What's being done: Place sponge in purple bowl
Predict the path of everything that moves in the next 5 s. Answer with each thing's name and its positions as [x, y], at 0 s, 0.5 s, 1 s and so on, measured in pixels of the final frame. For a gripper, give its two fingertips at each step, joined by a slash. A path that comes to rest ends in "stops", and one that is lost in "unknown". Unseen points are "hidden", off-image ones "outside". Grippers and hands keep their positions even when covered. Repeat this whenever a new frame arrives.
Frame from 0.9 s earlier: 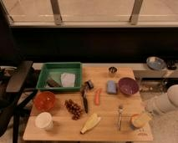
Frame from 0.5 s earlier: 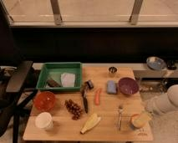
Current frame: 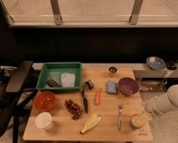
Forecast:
robot's right gripper: [136, 122]/[141, 105] [136, 122]/[141, 105] [136, 122]/[141, 105] [134, 120]/[138, 102] [121, 107]/[124, 89] [117, 99]/[119, 81] [116, 98]/[118, 81] [108, 95]/[109, 80] [108, 93]/[109, 79] [107, 93]/[108, 80] [107, 95]/[108, 82]

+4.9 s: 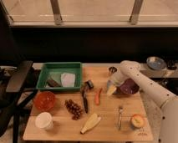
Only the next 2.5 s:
blue sponge: [112, 87] [112, 88] [111, 86] [110, 80] [116, 80] [123, 80]
robot's right gripper: [107, 95]/[108, 81] [108, 93]/[108, 86] [109, 88]/[109, 87] [107, 81]/[107, 80] [111, 76]/[111, 75] [121, 81]/[121, 79]

